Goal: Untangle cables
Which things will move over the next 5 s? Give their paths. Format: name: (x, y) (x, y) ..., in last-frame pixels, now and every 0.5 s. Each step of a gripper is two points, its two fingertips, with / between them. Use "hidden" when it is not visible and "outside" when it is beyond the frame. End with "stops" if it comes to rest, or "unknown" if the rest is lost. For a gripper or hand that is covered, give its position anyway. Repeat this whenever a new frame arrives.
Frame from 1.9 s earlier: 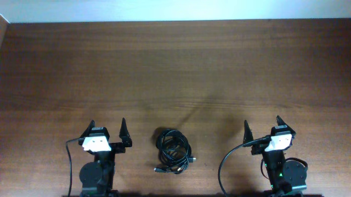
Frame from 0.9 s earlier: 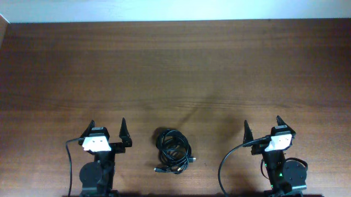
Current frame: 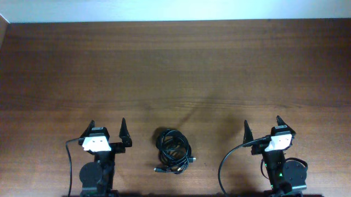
robot's left gripper: (95, 121)/(123, 119) (95, 121)/(123, 119) (95, 121)/(123, 119) (94, 125)/(123, 123) (93, 122)/(123, 120) (102, 117)/(129, 117) (119, 115)/(145, 118) (137, 122)/(161, 128) (141, 131)/(164, 137) (149, 136)/(171, 144) (143, 145)/(168, 147)

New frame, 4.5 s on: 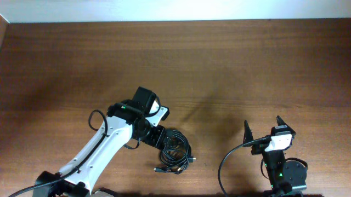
tangled black cable bundle: (174, 151) (174, 151) (174, 151) (174, 151) (174, 151) (174, 151) (176, 150) (182, 137) (180, 119) (173, 112) (176, 113)
robot's left gripper: (149, 136)/(171, 144) (143, 145)/(168, 147) (146, 151)/(172, 147) (147, 153)/(171, 144) (153, 149)/(165, 144) (156, 150)/(166, 146) (163, 148)/(164, 147) (168, 131)/(169, 131) (167, 113)/(169, 113) (158, 110)/(159, 109) (160, 112)/(161, 112)
robot's right gripper: (246, 121)/(275, 117) (246, 121)/(275, 117) (246, 121)/(275, 117) (246, 121)/(275, 117) (246, 121)/(275, 117) (246, 121)/(275, 117) (246, 121)/(275, 117) (246, 121)/(275, 117) (244, 120)/(273, 113) (231, 136)/(256, 121) (223, 131)/(242, 116)

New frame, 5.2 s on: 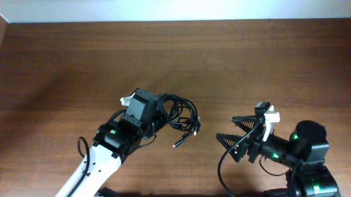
tangled black cable bundle: (179, 115) (197, 111) (199, 113) (198, 119) (198, 119) (200, 117) (200, 117) (200, 116) (202, 116) (205, 116) (206, 116)
robot's left gripper: (164, 114)/(165, 114) (183, 107)/(184, 106) (186, 108)/(187, 107) (184, 117)/(185, 116) (185, 118)/(186, 117) (189, 116)/(190, 116) (188, 116)/(188, 115) (187, 116)/(188, 115) (187, 117)/(188, 116) (183, 119)/(183, 118) (181, 119)/(181, 118)
robot's right gripper: (218, 135)/(232, 119) (217, 138)/(226, 124) (219, 135)/(224, 127) (220, 137)/(225, 127) (219, 130)/(221, 125) (219, 128)/(219, 128) (218, 127)/(221, 122) (220, 126)/(220, 125) (228, 119)/(228, 119) (237, 112)/(237, 112) (246, 109)/(246, 109)

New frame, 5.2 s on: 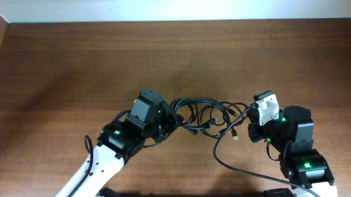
tangled black cable bundle: (207, 116) (208, 116) (207, 116) (203, 116) (198, 115) (199, 111) (199, 112) (200, 113) (199, 113) (199, 113) (201, 111)
robot's left gripper: (181, 119)/(181, 118) (180, 120)/(181, 119) (181, 120)/(182, 119) (183, 120)/(184, 119) (178, 116)/(179, 115) (179, 110)/(180, 109) (179, 110)/(180, 110) (181, 111)/(182, 110) (181, 111)/(182, 111) (181, 111)/(182, 111) (185, 107)/(186, 107)
robot's right gripper: (248, 109)/(248, 109) (254, 109)/(254, 109) (253, 110)/(253, 110) (259, 109)/(259, 109) (242, 111)/(250, 111) (228, 107)/(237, 105) (227, 109)/(236, 107) (224, 104)/(233, 101) (226, 100)/(226, 100) (222, 106)/(228, 103) (220, 110)/(228, 107)

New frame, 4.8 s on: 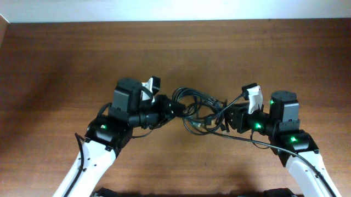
tangled black cable bundle: (200, 111) (202, 111) (211, 118) (208, 121) (207, 122) (207, 122) (205, 124) (202, 127) (198, 127) (196, 122) (196, 118)
robot's left gripper: (184, 108)/(184, 107) (185, 109)/(186, 108) (164, 117)/(182, 102) (163, 118)/(181, 105) (174, 112)/(194, 110) (177, 111)/(191, 117) (192, 113)/(197, 132) (196, 122)/(196, 122) (195, 123)/(195, 123) (190, 118)/(190, 118) (192, 107)/(192, 107)
robot's right gripper: (221, 110)/(228, 107) (224, 109)/(224, 109) (224, 109)/(224, 109) (219, 108)/(219, 108) (216, 106)/(216, 106) (216, 107)/(216, 107) (212, 105)/(212, 105) (212, 107)/(212, 107) (208, 116)/(215, 100) (208, 115)/(217, 103) (210, 113)/(215, 105)

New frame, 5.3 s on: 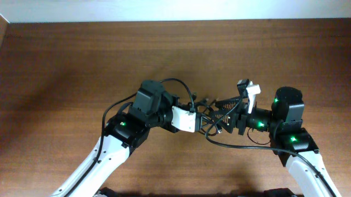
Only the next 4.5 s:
tangled black cable bundle: (196, 117) (201, 124) (205, 127) (208, 128) (210, 129) (211, 132) (209, 141) (203, 130) (197, 120) (192, 111)
robot's left gripper: (193, 107)/(193, 107) (200, 114)/(200, 114) (201, 117)/(201, 117) (204, 113)/(204, 113) (211, 118)/(211, 118) (213, 119)/(213, 119) (211, 131)/(211, 131) (205, 125)/(205, 125) (174, 102)/(174, 102) (184, 105)/(184, 105)
robot's right gripper: (210, 113)/(216, 104) (210, 109)/(219, 98) (210, 109)/(217, 98) (209, 112)/(215, 101) (209, 112)/(215, 102) (210, 108)/(216, 100) (214, 99)/(222, 94) (212, 101)/(227, 95) (211, 106)/(226, 102) (212, 107)/(228, 104)

